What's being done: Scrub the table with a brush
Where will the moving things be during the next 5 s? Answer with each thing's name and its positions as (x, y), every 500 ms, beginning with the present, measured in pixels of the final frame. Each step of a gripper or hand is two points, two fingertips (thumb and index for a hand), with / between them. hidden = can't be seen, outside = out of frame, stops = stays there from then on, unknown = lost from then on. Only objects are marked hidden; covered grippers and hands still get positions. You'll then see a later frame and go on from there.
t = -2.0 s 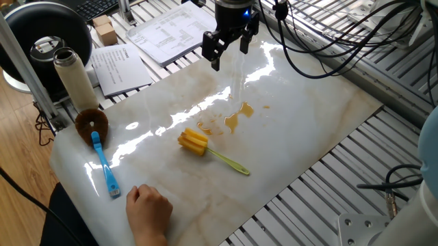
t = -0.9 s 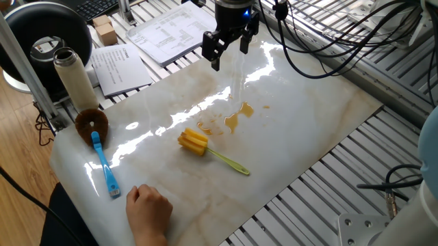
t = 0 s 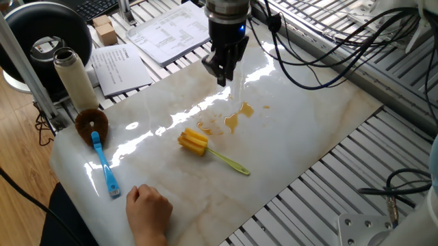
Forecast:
gripper: (222, 85)/(229, 80) (216, 99)/(226, 90) (218, 102)/(228, 92) (219, 101)/(229, 91) (226, 84)/(236, 75) (228, 80)/(238, 71) (214, 93)/(225, 84) (211, 103)/(222, 92) (193, 116)/(207, 104) (184, 121)/(199, 108) (183, 119)/(198, 106)

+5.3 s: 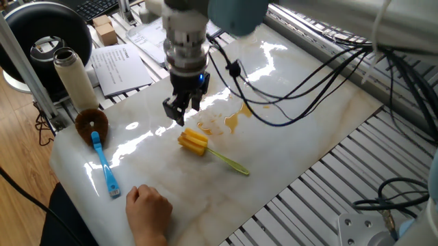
yellow sponge brush with green handle: (209, 150) (209, 150) (211, 150) (213, 149) (213, 144) (211, 139) (209, 141) (206, 145) (217, 141) (227, 140) (234, 138)
gripper: (180, 124)/(195, 110) (179, 135)/(196, 119) (183, 145)/(196, 131) (195, 142)/(195, 141) (194, 136)/(194, 136) (192, 132)/(192, 131) (194, 133)/(194, 133) (188, 137)/(189, 136) (200, 133)/(201, 133) (210, 133)/(211, 132) (217, 131)/(217, 131)

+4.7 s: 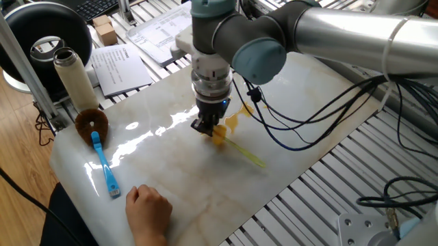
yellow sponge brush with green handle: (228, 141) (239, 135) (257, 125) (270, 118) (279, 110) (283, 106) (270, 119) (273, 117) (282, 112) (274, 121) (273, 121)
human hand: (134, 187)/(144, 187) (134, 187)/(144, 187) (134, 187)/(144, 187) (157, 179)/(168, 176) (220, 151)/(233, 138) (274, 118)/(287, 101) (259, 130)/(268, 118) (262, 126)/(272, 114) (271, 120)/(281, 108) (262, 128)/(275, 115) (261, 129)/(274, 117)
gripper: (211, 133)/(212, 132) (221, 128)/(221, 128) (242, 117)/(243, 117) (251, 115)/(251, 115) (265, 101)/(265, 101) (264, 101)/(265, 101) (247, 117)/(247, 116) (255, 109)/(256, 109) (261, 107)/(262, 107) (255, 115)/(255, 114) (250, 117)/(250, 117)

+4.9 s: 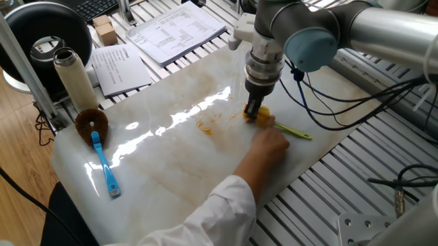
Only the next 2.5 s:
yellow sponge brush with green handle: (273, 122) (275, 119) (277, 116) (272, 117) (263, 121) (253, 124)
human hand: (261, 129)/(272, 117) (264, 128)/(279, 117) (268, 126)/(285, 118) (247, 140)/(264, 133) (209, 165)/(224, 156) (171, 189)/(183, 180)
gripper: (252, 117)/(252, 116) (247, 117)/(247, 117) (261, 108)/(261, 107) (254, 111)/(254, 111) (238, 116)/(239, 115) (235, 116)/(235, 116)

